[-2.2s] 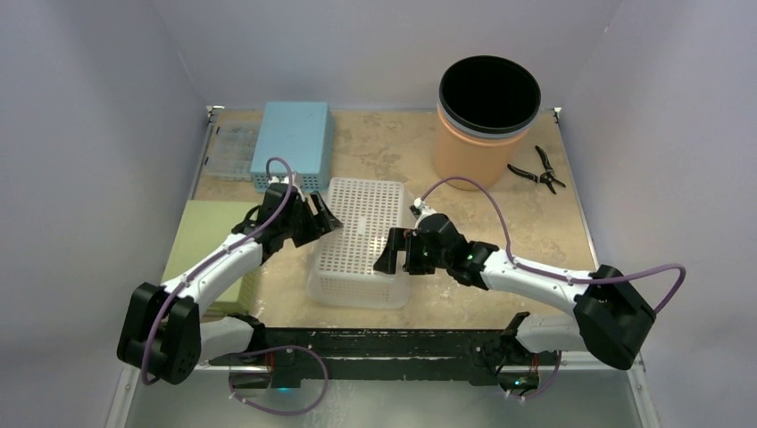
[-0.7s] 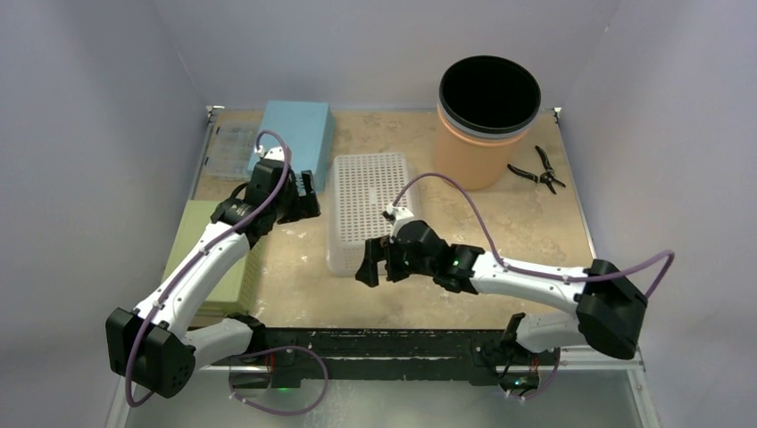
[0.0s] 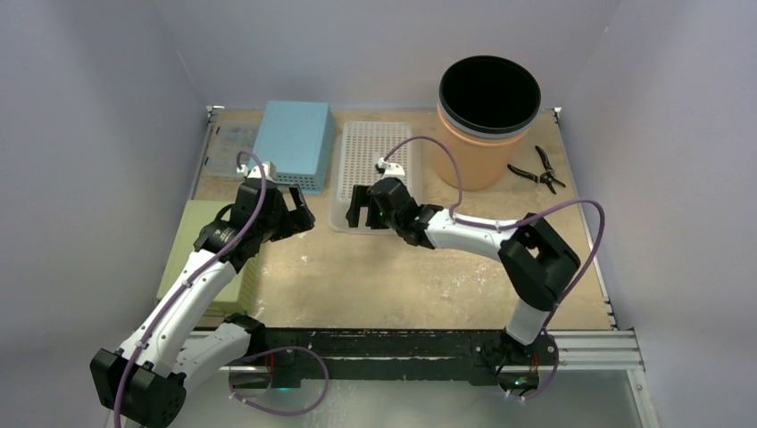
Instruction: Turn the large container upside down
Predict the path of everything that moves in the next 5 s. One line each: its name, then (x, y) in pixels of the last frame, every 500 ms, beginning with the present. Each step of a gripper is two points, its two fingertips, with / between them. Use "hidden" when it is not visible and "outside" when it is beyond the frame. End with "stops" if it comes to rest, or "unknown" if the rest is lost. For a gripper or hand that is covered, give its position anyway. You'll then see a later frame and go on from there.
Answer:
white perforated basket: (375, 176) (378, 157) (378, 154) stops
black pliers: (539, 173) (539, 173) (539, 173) (539, 173) (539, 173) (539, 173) (539, 173) (539, 173) (539, 173) (542, 179) (552, 217)
robot's left gripper: (280, 227)/(312, 218) (279, 230)/(313, 222) (280, 227)/(314, 224) (281, 222)/(316, 222) (281, 221)/(316, 222) (281, 222)/(316, 223) (282, 223)/(317, 224) (287, 225)/(321, 226) (288, 226)/(322, 228) stops
robot's right gripper: (348, 215)/(379, 214) (342, 198)/(372, 192) (351, 197)/(380, 190) (402, 206)/(433, 205) (478, 220)/(507, 240) (523, 181)/(544, 208) (525, 144)/(543, 165) (526, 144)/(545, 166) (521, 124)/(538, 147) (528, 148)/(540, 175) (544, 212)/(552, 242)

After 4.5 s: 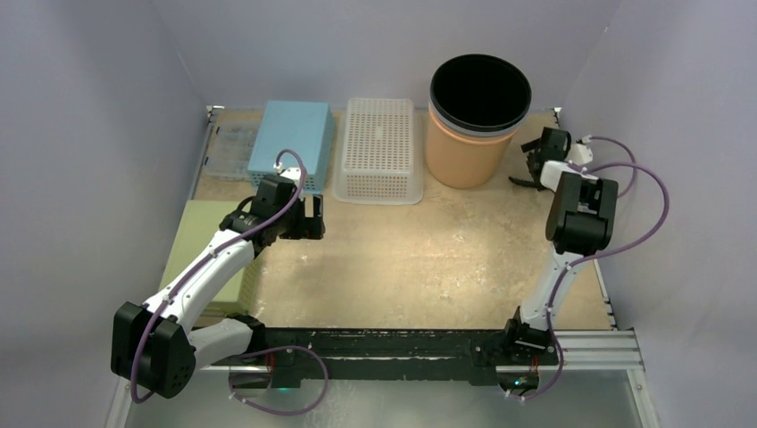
black pliers: (542, 180) (552, 220) (552, 220) (552, 236) (555, 266) (561, 298) stops
robot's right gripper: (530, 154)/(541, 181) (543, 217)/(551, 248) (554, 177)/(567, 207) (549, 170)/(561, 197) (563, 231)/(570, 262) (565, 238)/(574, 271) (535, 230)/(550, 259) (539, 191)/(555, 217) (497, 136)/(525, 157) (453, 85)/(492, 95) (424, 95)/(461, 90)

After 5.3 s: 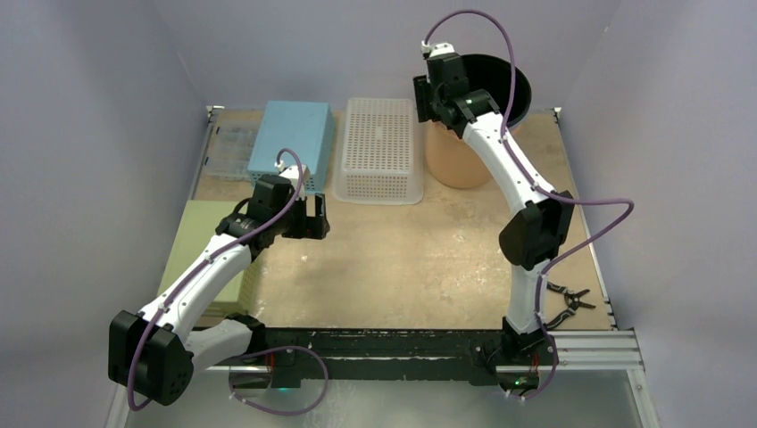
large black bucket: (475, 117) (507, 143) (483, 175) (447, 204) (360, 222) (353, 208) stops
orange bucket: (472, 131) (498, 156) (475, 189) (442, 219) (359, 236) (356, 221) stops
grey bucket: (474, 123) (503, 149) (479, 182) (444, 211) (360, 228) (354, 214) stops
robot's left gripper: (296, 224)/(328, 227) (296, 224)/(328, 227) (292, 220)/(325, 223) (279, 215)/(314, 216) (242, 222)/(281, 212) (230, 222)/(269, 204) (235, 195)/(273, 176) (277, 196)/(307, 186) (288, 198)/(308, 193) (293, 197)/(305, 194) (287, 196)/(309, 192)
robot's right gripper: (427, 109)/(448, 105) (465, 133)/(468, 133) (454, 176)/(457, 175) (408, 222)/(410, 219) (316, 256)/(318, 253) (313, 237)/(316, 231) (336, 218)/(363, 184) (399, 168)/(423, 162) (392, 177)/(407, 173) (395, 175)/(402, 173) (400, 174)/(402, 174)

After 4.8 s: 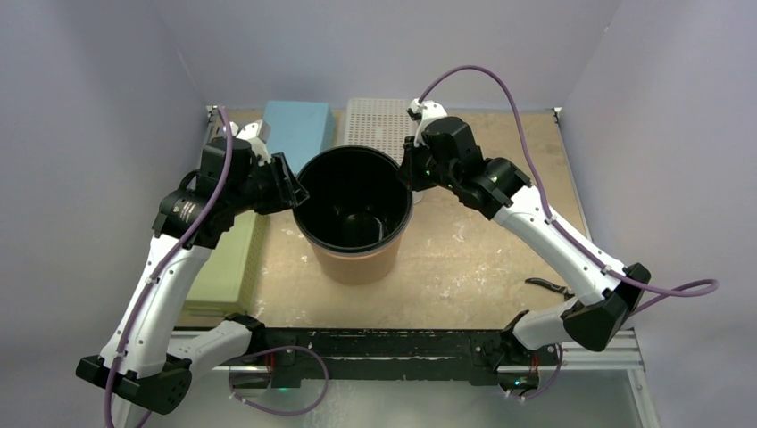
large black bucket: (352, 209) (356, 207) (354, 205) (351, 205) (345, 204) (341, 203) (342, 203) (345, 200) (354, 193) (378, 186) (420, 188)
orange bucket: (355, 223) (357, 223) (357, 223) (355, 223) (350, 222) (341, 221) (341, 221) (338, 221) (334, 223) stops
grey bucket: (354, 215) (356, 215) (356, 214) (353, 214) (348, 213) (340, 213) (339, 213) (337, 214) (334, 214) (326, 215) (326, 214)
robot's left gripper: (292, 197)/(307, 194) (281, 191)/(305, 186) (296, 197)/(312, 196) (296, 204)/(301, 203) (286, 200)/(291, 199) (285, 191)/(290, 190) (284, 190)/(289, 189) (249, 186)/(283, 176) (222, 193)/(258, 175) (244, 198)/(278, 182) (252, 209)/(286, 195)
robot's right gripper: (399, 173)/(400, 173) (405, 170)/(406, 170) (403, 167)/(404, 167) (396, 170)/(397, 169) (386, 169)/(393, 169) (376, 178)/(391, 176) (386, 174)/(388, 173) (392, 168)/(394, 168) (405, 168)/(407, 167) (442, 142)/(444, 141) (498, 144)/(501, 143)

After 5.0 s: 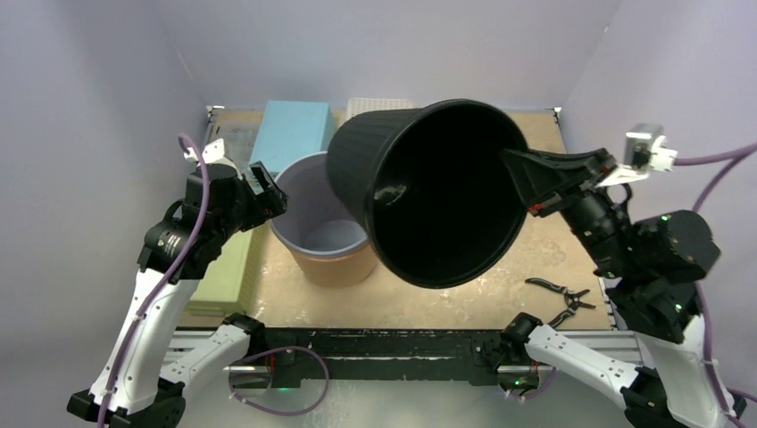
large black bucket: (423, 188) (478, 161) (437, 203) (426, 213) (434, 212) (436, 213) (435, 213) (435, 214) (489, 165) (476, 178) (490, 181)
orange bucket: (329, 223) (328, 223) (312, 223) stops
grey bucket: (326, 214) (326, 213) (310, 212) stops
robot's left gripper: (253, 210)/(286, 196) (262, 214)/(273, 210) (247, 212)/(254, 210) (238, 205)/(257, 199) (236, 205)/(260, 197) (240, 204)/(263, 196) (239, 204)/(263, 196) (239, 207)/(263, 199) (228, 208)/(264, 198) (229, 179)/(272, 173) (206, 167)/(250, 156)
robot's right gripper: (504, 144)/(506, 142) (539, 144)/(542, 144) (487, 180)/(490, 180) (474, 186)/(478, 186) (479, 185)/(491, 187) (488, 191)/(504, 196) (484, 197)/(489, 200) (486, 194)/(487, 195) (542, 155)/(545, 156) (529, 155)/(532, 156) (552, 147)/(555, 148)

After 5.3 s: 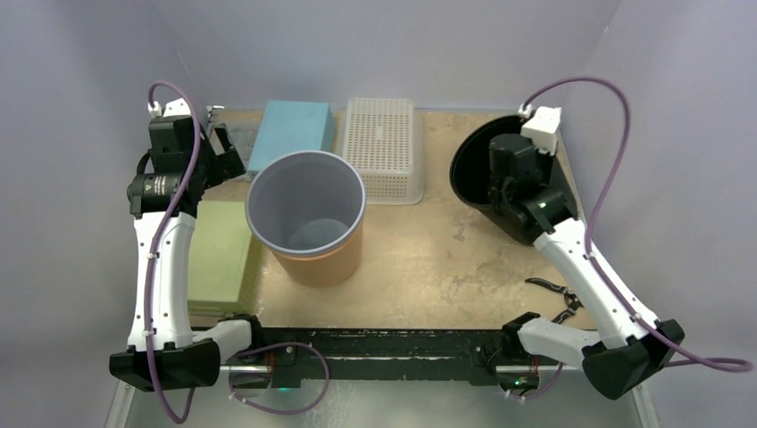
large black bucket: (511, 180) (504, 181) (491, 182) (471, 180) (466, 180) (463, 185) (460, 190) (473, 200) (493, 211) (488, 214) (472, 213)
robot's left gripper: (196, 178)/(237, 163) (182, 200)/(222, 180) (180, 218)/(218, 196) (192, 227)/(228, 205) (195, 226)/(231, 204) stops
robot's right gripper: (550, 161)/(553, 161) (509, 179)/(511, 179) (485, 207)/(487, 207) (470, 210)/(475, 210) (447, 202)/(468, 197) (438, 179)/(447, 176) (437, 184)/(438, 184) (427, 206)/(427, 206) (475, 198)/(475, 198) (455, 203)/(455, 203) (433, 215)/(433, 215)

